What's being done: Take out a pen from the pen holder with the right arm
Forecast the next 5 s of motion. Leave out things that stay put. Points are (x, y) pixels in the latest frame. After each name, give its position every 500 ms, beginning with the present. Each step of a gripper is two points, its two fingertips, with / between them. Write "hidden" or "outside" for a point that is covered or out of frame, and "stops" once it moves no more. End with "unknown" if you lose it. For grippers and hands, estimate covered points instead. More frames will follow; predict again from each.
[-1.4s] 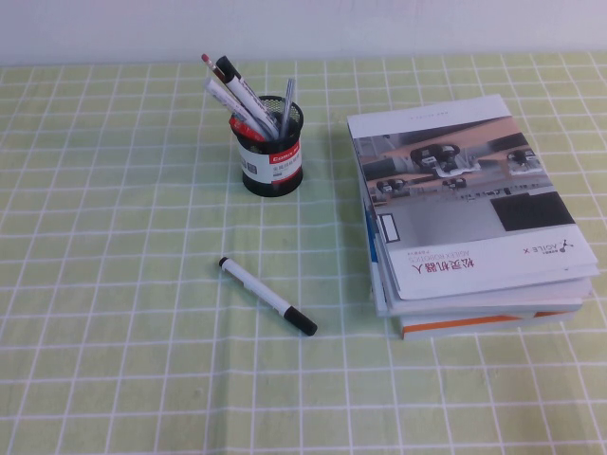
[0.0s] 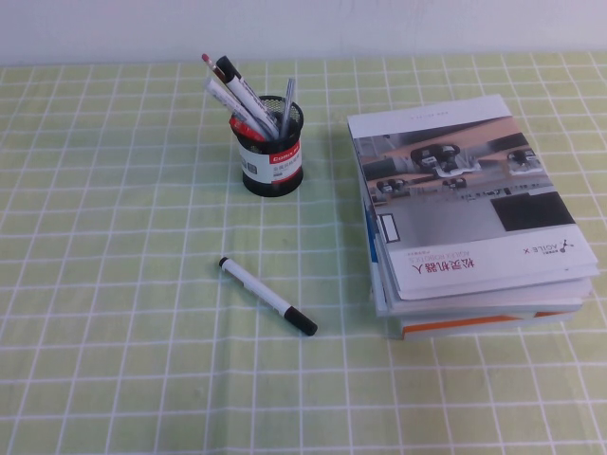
black robot gripper: outside outside outside (276, 174)/(305, 139) (242, 166)/(270, 129) (233, 154)/(260, 120) (235, 148)/(261, 118) (238, 149)/(262, 121) (240, 148)/(261, 122) (239, 142)/(255, 122) (243, 136)/(251, 125)

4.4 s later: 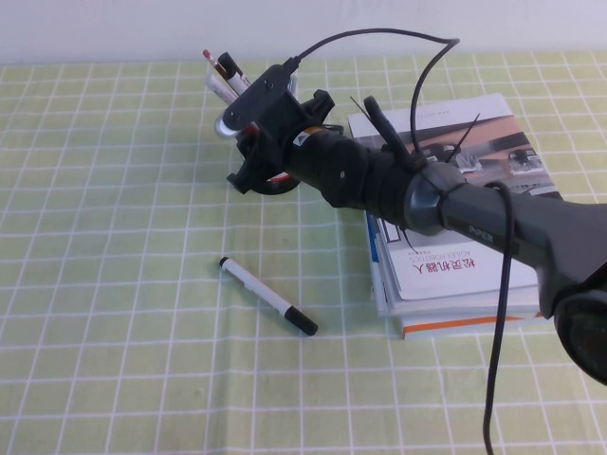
red pen: (260, 143) hidden hidden (262, 144) (259, 147) (258, 146) (258, 142) (258, 137) (258, 137) (251, 104) (238, 43)
black mesh pen holder: (269, 146) (272, 144) (271, 145) (272, 147) (271, 149) (270, 150) (271, 150) (271, 150) (271, 150) (265, 154) (255, 159)
black robot gripper: (238, 143)/(256, 121) (243, 136)/(251, 125) (242, 136)/(249, 126) (242, 133)/(249, 123) (239, 135)/(247, 126) (238, 134)/(245, 125) (237, 130)/(245, 120) (236, 126)/(244, 116) (235, 125)/(243, 116) (232, 88)/(240, 79) (227, 16)/(236, 9)

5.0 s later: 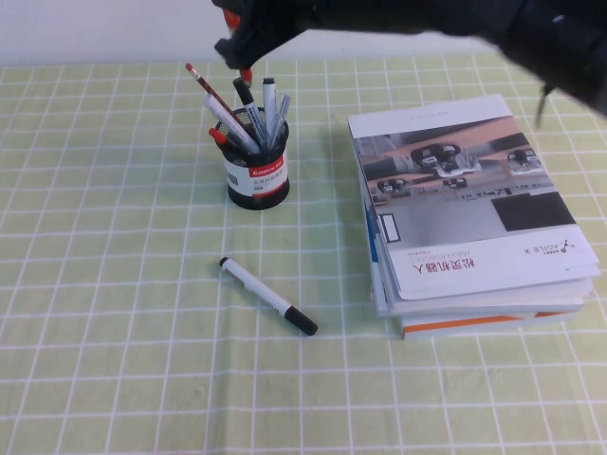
red pen: (238, 43) (361, 203) (313, 271) (325, 283) (329, 283) (322, 285) stops
black robot gripper: (227, 16)/(236, 9) (341, 159)/(353, 154) (289, 232)/(302, 226) (296, 246)/(308, 238) (300, 247)/(312, 239) (307, 193)/(322, 181) (429, 201)/(441, 186) (599, 342)/(605, 323) outside outside outside

